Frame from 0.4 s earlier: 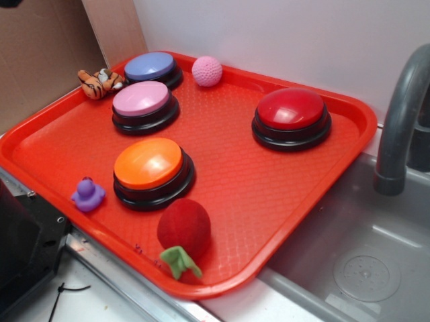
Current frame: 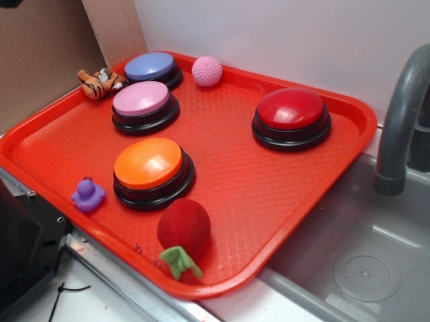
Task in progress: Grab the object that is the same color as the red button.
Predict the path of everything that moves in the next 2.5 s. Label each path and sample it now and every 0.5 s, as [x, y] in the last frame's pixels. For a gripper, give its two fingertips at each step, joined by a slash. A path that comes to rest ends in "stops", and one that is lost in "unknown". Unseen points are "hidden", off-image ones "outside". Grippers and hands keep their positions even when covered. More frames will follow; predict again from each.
red plush radish with green leaves: [183, 235] [183, 235] [183, 235] [183, 236] [183, 237] [189, 244]
robot's right gripper: outside/[13, 4] [15, 44]/[58, 44] [60, 113]/[118, 97] [125, 177]/[188, 157] [168, 227]/[231, 214] [178, 256]/[240, 250]

